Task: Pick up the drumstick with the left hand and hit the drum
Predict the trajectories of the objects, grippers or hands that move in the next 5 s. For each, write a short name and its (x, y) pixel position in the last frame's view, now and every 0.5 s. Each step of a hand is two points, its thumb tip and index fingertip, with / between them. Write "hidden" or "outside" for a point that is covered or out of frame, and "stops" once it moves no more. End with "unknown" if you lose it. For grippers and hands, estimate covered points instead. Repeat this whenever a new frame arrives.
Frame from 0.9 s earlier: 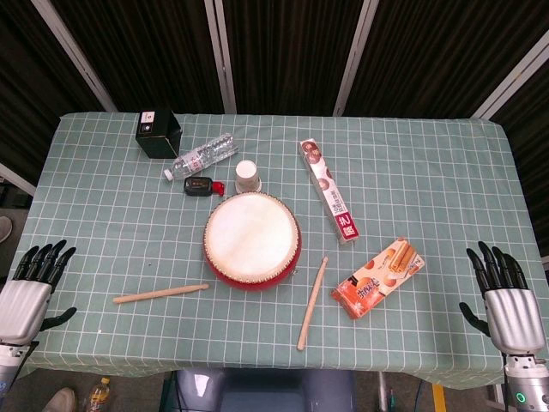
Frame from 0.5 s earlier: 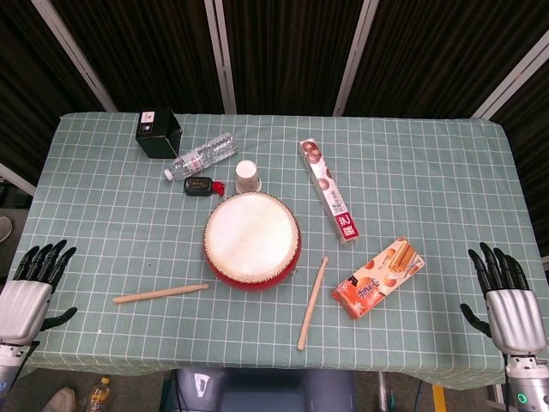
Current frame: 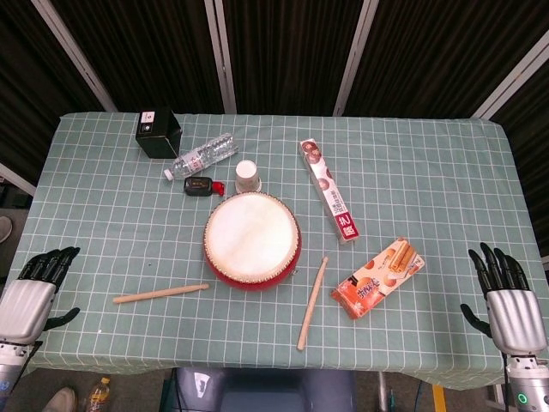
wooden drumstick: (161, 294) (161, 294) (161, 294) (161, 294) (161, 294) (160, 291) (164, 291) (167, 287) (164, 275) (172, 240) (194, 202)
left robot hand: (78, 309)/(79, 249) (103, 301)/(105, 276) (135, 300)/(137, 280) (144, 301)/(146, 285) (148, 300)/(150, 288) (142, 298)/(142, 290) (145, 297)/(145, 289) (145, 289)/(145, 281) (138, 274)/(139, 266) (149, 244)/(148, 235) (172, 208)/(170, 199)

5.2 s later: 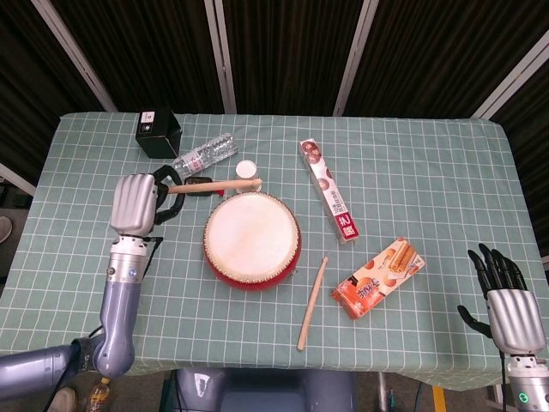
wooden drumstick: (203, 187) (205, 203) (211, 200) (214, 206) (200, 216) (185, 220) (161, 261) (159, 282) (168, 288) (171, 283) (171, 283)
left robot hand: (181, 194)/(179, 185) (180, 206)/(179, 197) (184, 202)/(183, 192) (186, 205)/(186, 196) (174, 216)/(175, 206) (161, 221)/(161, 212) (138, 261)/(138, 252) (136, 282)/(137, 274) (137, 296)/(146, 261) (135, 295)/(144, 239) (99, 298)/(99, 238)

